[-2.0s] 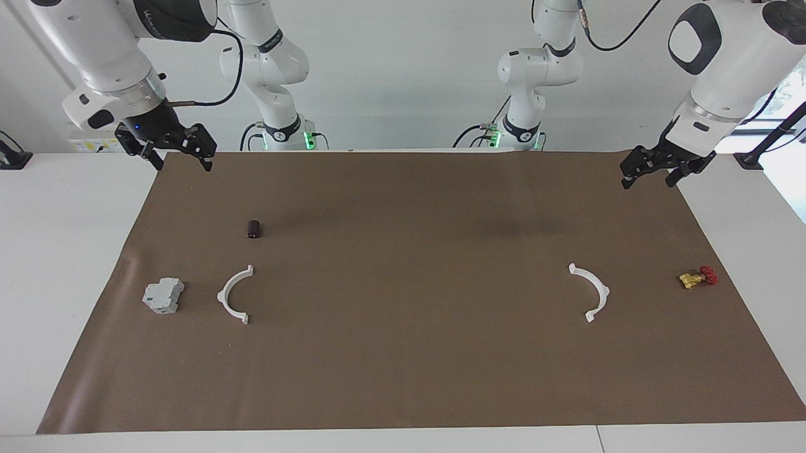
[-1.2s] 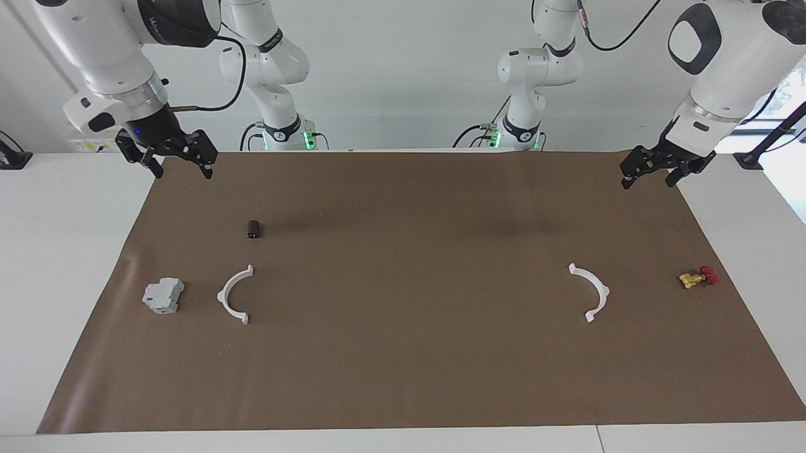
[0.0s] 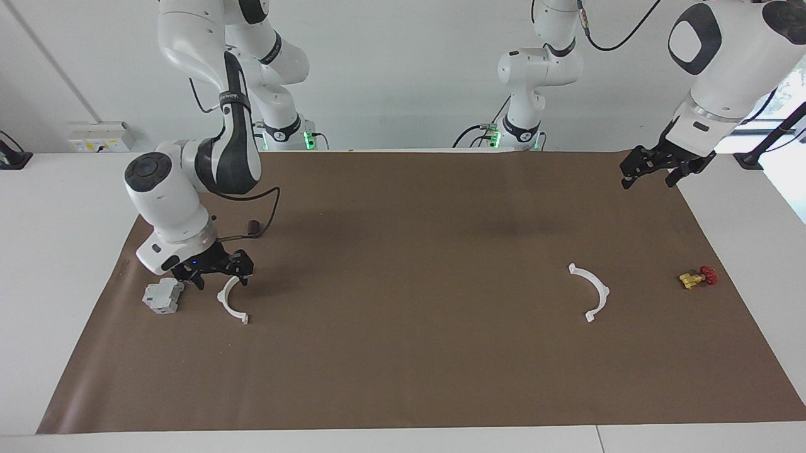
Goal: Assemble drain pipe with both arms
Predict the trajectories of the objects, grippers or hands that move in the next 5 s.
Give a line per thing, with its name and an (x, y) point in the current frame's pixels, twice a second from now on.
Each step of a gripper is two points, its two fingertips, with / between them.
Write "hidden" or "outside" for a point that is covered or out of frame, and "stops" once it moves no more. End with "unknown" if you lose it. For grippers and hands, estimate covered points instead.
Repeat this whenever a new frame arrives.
white half-ring pipe clamp: (234, 293) (234, 293) (234, 293) (234, 293) (244, 288) (322, 285) (405, 291) stops
robot's left gripper: (629, 185)/(670, 182) (629, 185)/(670, 182) (629, 185)/(670, 182) (629, 185)/(670, 182) (629, 185)/(670, 182) (627, 189)/(669, 186) (619, 233)/(658, 230) (609, 281)/(644, 277) (597, 291)/(625, 288) (605, 292)/(612, 291) (600, 289)/(607, 289)
robot's right gripper: (205, 296)/(243, 291) (212, 302)/(241, 296) (212, 302)/(233, 296) (217, 300)/(231, 296) (226, 298)/(235, 295) (346, 284)/(355, 283) (389, 295)/(397, 294) (388, 298)/(396, 298) (388, 299)/(400, 298) (381, 300)/(404, 298) (254, 253)/(298, 259)

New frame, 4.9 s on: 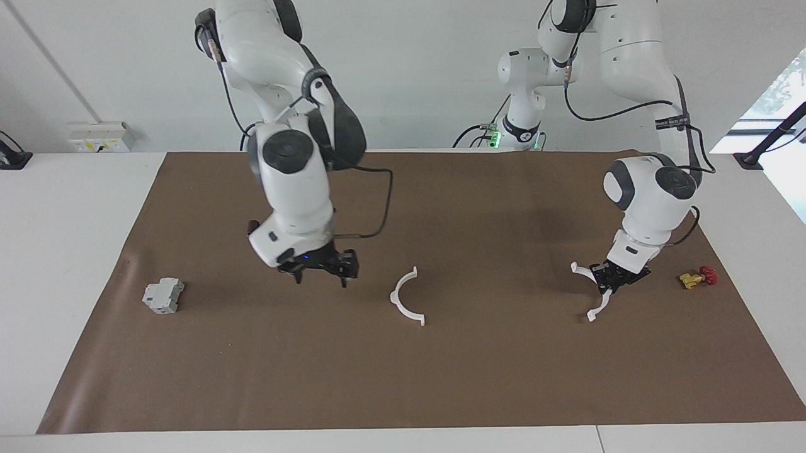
white half-ring pipe clamp: (593, 289) (540, 288) (466, 290) (456, 297) (445, 295) (440, 294) (439, 294) stops
robot's left gripper: (605, 291)/(613, 291) (552, 289)/(559, 288) (473, 291)/(481, 290) (461, 298)/(468, 298) (450, 295)/(457, 295) (447, 296)/(454, 296) (447, 297)/(454, 296) (445, 296)/(453, 296) stops
robot's right gripper: (302, 280)/(342, 283) (193, 186)/(240, 191) (169, 157)/(215, 162) (161, 159)/(207, 163) (159, 159)/(205, 163) (150, 157)/(195, 162) stops

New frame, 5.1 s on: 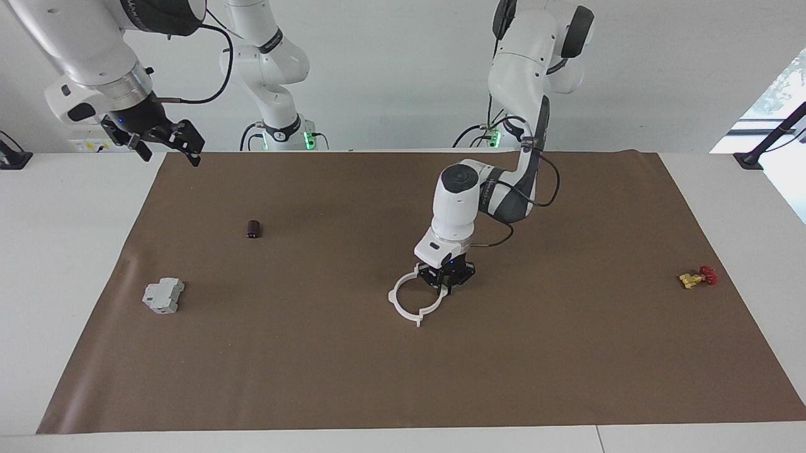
robot's left gripper: (440, 293)/(448, 293) (439, 294)/(447, 294) (439, 295)/(448, 294) (430, 294)/(460, 293) (449, 295)/(483, 292) (534, 269)/(572, 265) (594, 233)/(634, 233) (628, 203)/(669, 203) (626, 192)/(667, 193) (623, 191)/(663, 189) (623, 189)/(663, 187)

